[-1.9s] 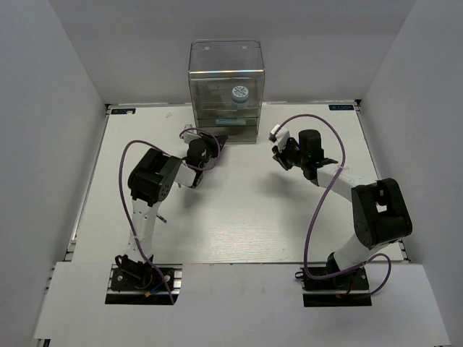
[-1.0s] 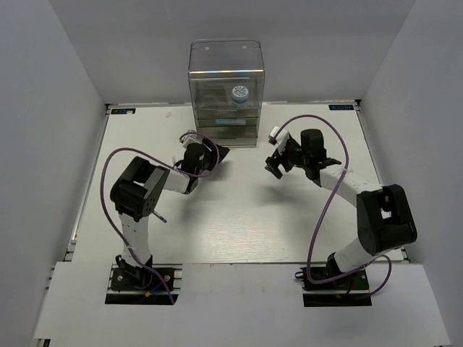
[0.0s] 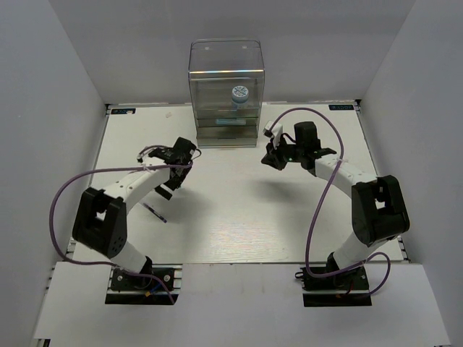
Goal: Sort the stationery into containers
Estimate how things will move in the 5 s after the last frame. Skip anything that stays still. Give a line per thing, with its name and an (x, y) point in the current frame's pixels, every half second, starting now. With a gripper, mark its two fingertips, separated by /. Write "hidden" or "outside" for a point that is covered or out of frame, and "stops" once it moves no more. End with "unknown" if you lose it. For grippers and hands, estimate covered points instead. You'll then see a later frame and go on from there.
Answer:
blue pen: (154, 212) (154, 212) (154, 212) (157, 209) (159, 202) (189, 169) (203, 142) (207, 123) (213, 124) (221, 129) (225, 130)
robot's left gripper: (168, 193)/(181, 175) (150, 214)/(161, 198) (148, 214)/(156, 203) (152, 213)/(157, 206) (159, 203)/(159, 202) (191, 163)/(191, 163) (206, 137)/(207, 137) (206, 122)/(206, 122) (216, 134)/(216, 133) (219, 131)/(221, 121) (203, 145)/(210, 134)
robot's right gripper: (261, 161)/(262, 160) (259, 162)/(260, 162) (258, 164)/(259, 163) (259, 164)/(259, 163) (258, 163)/(259, 161) (258, 165)/(259, 163) (258, 165)/(260, 163) (259, 166)/(260, 164) (260, 165)/(261, 163) (260, 166)/(261, 163) (249, 176)/(253, 157)

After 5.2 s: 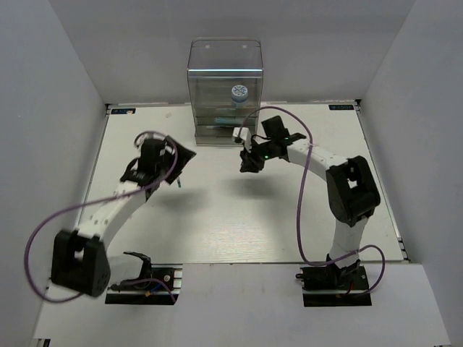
green pen: (176, 172) (176, 172) (176, 172) (176, 172) (181, 174) (198, 181) (212, 168) (219, 138) (227, 135) stops
robot's left gripper: (181, 170)/(194, 154) (148, 208)/(161, 188) (140, 218)/(153, 197) (140, 218)/(153, 197) (140, 217)/(153, 196) (145, 215)/(156, 194) (155, 203)/(169, 184) (157, 190)/(171, 172) (154, 185)/(167, 169) (153, 186)/(167, 171) (156, 183)/(166, 172)
robot's right gripper: (239, 171)/(241, 165) (191, 170)/(197, 164) (172, 173)/(180, 167) (174, 166)/(181, 161) (175, 170)/(182, 165) (196, 180)/(197, 179) (216, 164)/(217, 163) (230, 131)/(230, 129) (234, 136)/(234, 135) (237, 148)/(238, 136) (240, 145)/(242, 131)

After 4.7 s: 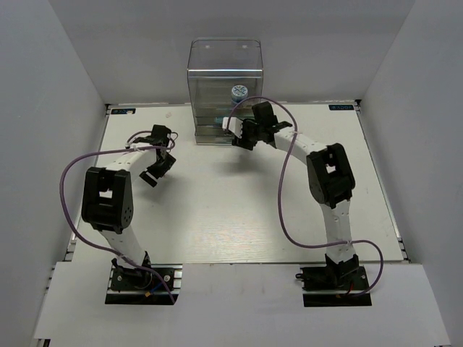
red pen: (156, 172) (156, 172) (175, 158) (196, 141) (221, 123) (221, 127) (223, 131) (224, 132) hidden hidden hidden
clear plastic drawer: (226, 134) (226, 134) (226, 134) (226, 134) (226, 134) (226, 134) (226, 134) (226, 134) (226, 134) (226, 129) (226, 123)
robot's left gripper: (154, 184)/(166, 170) (157, 179)/(164, 172) (164, 180)/(164, 179) (198, 149)/(199, 149) (216, 128)/(216, 129) (216, 122)/(216, 123) (212, 118)/(218, 127) (200, 107)/(213, 115) (173, 175)/(194, 174) (168, 181)/(188, 177) (169, 183)/(189, 178)
robot's right gripper: (237, 145)/(239, 132) (244, 154)/(246, 140) (253, 163)/(259, 146) (259, 166)/(266, 149) (263, 166)/(271, 149) (265, 167)/(272, 150) (266, 168)/(275, 152) (257, 152)/(257, 152) (234, 147)/(234, 147) (231, 136)/(231, 136) (230, 135)/(230, 135)

